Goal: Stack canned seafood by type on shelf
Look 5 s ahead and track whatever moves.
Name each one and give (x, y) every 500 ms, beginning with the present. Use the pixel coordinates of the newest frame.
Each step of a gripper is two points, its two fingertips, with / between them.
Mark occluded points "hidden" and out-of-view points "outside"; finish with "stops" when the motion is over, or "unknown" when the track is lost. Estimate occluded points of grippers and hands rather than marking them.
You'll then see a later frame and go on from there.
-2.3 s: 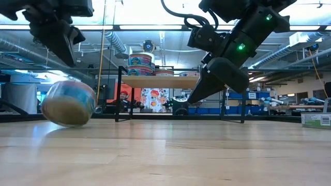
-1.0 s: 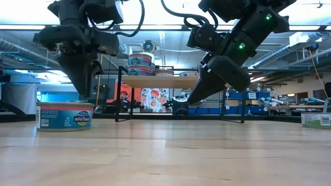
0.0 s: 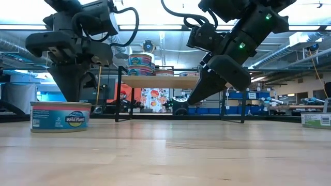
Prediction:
blue Wild Planet can: (61, 117) (83, 104) (117, 78) (158, 44) (169, 59) (165, 62) (164, 59) (164, 58) (164, 61) stops
robot's left gripper: (73, 110)/(73, 110) (90, 91)/(90, 91) (120, 57)/(120, 57) (153, 34)/(153, 34) (165, 49)/(165, 49) (160, 54)/(160, 54) (160, 47)/(160, 47) (159, 50)/(159, 50) (160, 56)/(160, 56) (162, 57)/(163, 57) (188, 34)/(188, 34)

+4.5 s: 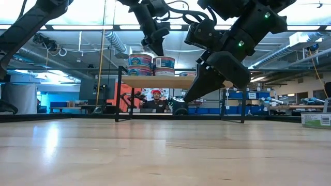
robot's left gripper: (162, 57)/(163, 57) (188, 34)/(188, 34) (199, 52)/(200, 52) (174, 73)/(174, 73) (172, 72)/(172, 72) (190, 51)/(190, 51) (174, 41)/(174, 41) (145, 51)/(145, 51) (141, 49)/(141, 49) stops
robot's right gripper: (186, 101)/(186, 101) (192, 108)/(192, 107) (200, 112)/(200, 111) (202, 111)/(202, 111) (204, 111)/(204, 110) (205, 110)/(205, 110) (202, 108)/(202, 107) (217, 107)/(217, 107) (313, 76)/(313, 75) outside outside

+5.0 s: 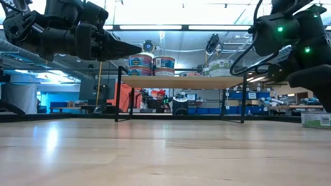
green Bumble Bee tuna can: (322, 120) (322, 121) (321, 121) (300, 121) (250, 121) (250, 121) (246, 121) (220, 120) (213, 120) (209, 117) (197, 108)
robot's left gripper: (141, 49)/(141, 49) (141, 49)/(141, 49) (141, 50)/(141, 50) (141, 50)/(141, 50) (141, 50)/(141, 50) (140, 54)/(140, 54) (144, 62)/(144, 62) (171, 72)/(171, 72) (195, 106)/(195, 106) (194, 113)/(194, 113) (185, 125)/(185, 125)
robot's right gripper: outside (302, 112)/(302, 112) (315, 110)/(315, 110) (301, 115)/(301, 115) (220, 100)/(220, 100) (263, 90)/(263, 90) (277, 119)/(276, 119) (245, 122)/(245, 122) (235, 115)/(235, 115) (239, 114)/(239, 114) (239, 106)/(239, 106)

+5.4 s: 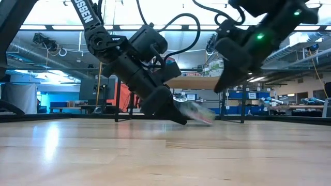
green Bumble Bee tuna can: (197, 113) (211, 118) (212, 119) (210, 119) (208, 119) (206, 119) (208, 114) (211, 109) (204, 108) (200, 109) (205, 109)
robot's left gripper: (186, 123)/(186, 123) (189, 118)/(189, 118) (187, 116)/(187, 116) (189, 114)/(190, 114) (189, 115)/(189, 115) (189, 114)/(189, 114) (194, 107)/(194, 107) (203, 95)/(203, 96) (211, 90)/(211, 90) (211, 89)/(211, 89) (198, 87)/(199, 88)
robot's right gripper: (217, 93)/(218, 93) (221, 100)/(228, 98) (228, 107)/(229, 106) (230, 118)/(230, 118) (226, 121)/(226, 121) (223, 119)/(223, 119) (225, 121)/(225, 121) (226, 122)/(226, 122) (215, 113)/(215, 113) (208, 108)/(210, 109) (212, 111)/(217, 112)

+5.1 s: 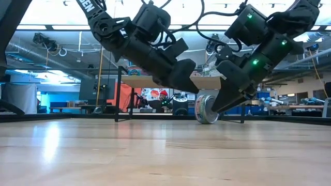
green Bumble Bee tuna can: (207, 109) (205, 109) (203, 109) (203, 109) (200, 109) (191, 109) (187, 110) (185, 112) (184, 114) (184, 116) (184, 117)
robot's left gripper: (195, 90)/(199, 90) (191, 96)/(204, 97) (191, 95)/(204, 95) (192, 99)/(205, 99) (196, 104)/(201, 105) (202, 77)/(203, 77) (195, 67)/(195, 67) (161, 52)/(161, 52) (146, 57)/(146, 57) (135, 61)/(135, 61) (135, 61)/(135, 61)
robot's right gripper: (213, 111)/(218, 113) (215, 111)/(220, 113) (215, 111)/(221, 113) (215, 111)/(221, 113) (216, 110)/(221, 113) (222, 99)/(225, 105) (224, 85)/(226, 92) (208, 89)/(210, 90) (186, 96)/(186, 96) (186, 104)/(186, 104) (187, 107)/(187, 107)

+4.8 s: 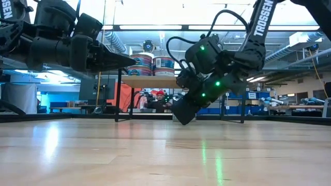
robot's right gripper: (186, 107)/(186, 107) (184, 106)/(184, 106) (192, 109)/(193, 109) (179, 111)/(179, 111) (183, 109)/(183, 109) (181, 103)/(181, 103) (180, 105)/(180, 105) (179, 109)/(179, 109) (174, 107)/(174, 107) (176, 103)/(176, 103) (180, 110)/(181, 110)

